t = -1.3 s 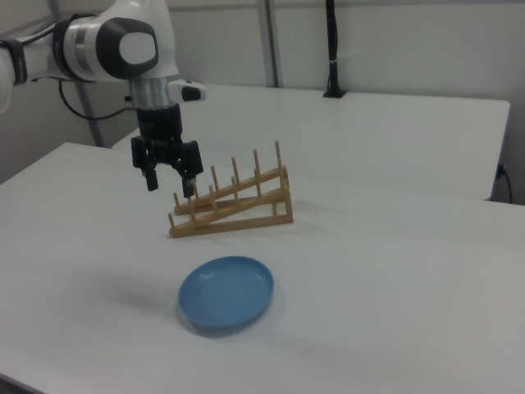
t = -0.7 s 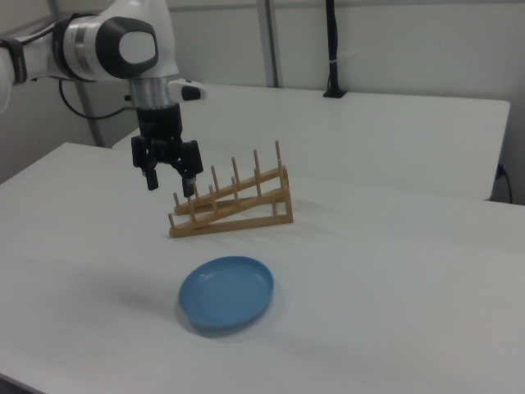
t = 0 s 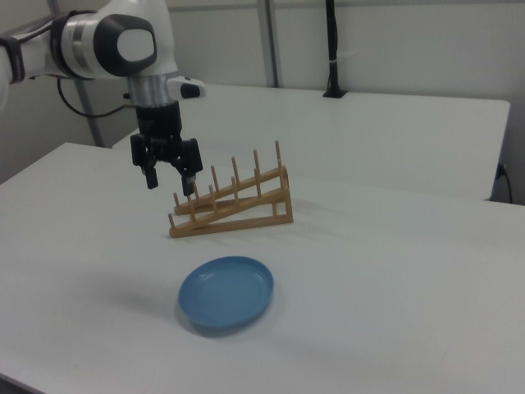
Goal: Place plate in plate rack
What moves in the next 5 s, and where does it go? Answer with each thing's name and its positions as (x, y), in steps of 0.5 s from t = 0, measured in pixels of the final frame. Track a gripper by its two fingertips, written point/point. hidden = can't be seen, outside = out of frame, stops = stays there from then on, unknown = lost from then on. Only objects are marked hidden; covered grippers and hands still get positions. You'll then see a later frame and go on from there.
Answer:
blue plate: (226, 292) (226, 292) (226, 292) (226, 292) (227, 290) (236, 259) (252, 191) (244, 159) (220, 153) (207, 159) (203, 174)
gripper: (189, 194)/(156, 188) (238, 219)/(204, 210) (285, 276)/(250, 268) (282, 294)/(265, 291) (277, 298)/(272, 297) (278, 289)/(275, 289) (302, 196)/(300, 196) (268, 112)/(267, 113) (222, 117)/(221, 118) (217, 139)/(216, 140) (207, 148)/(206, 149)

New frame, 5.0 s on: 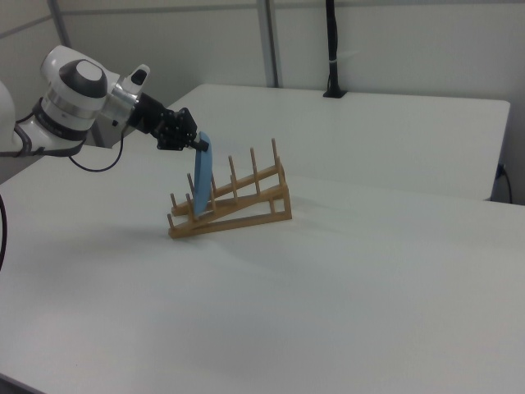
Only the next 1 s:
gripper: (207, 148)/(206, 149) (206, 153)/(198, 162) (187, 156)/(167, 160)

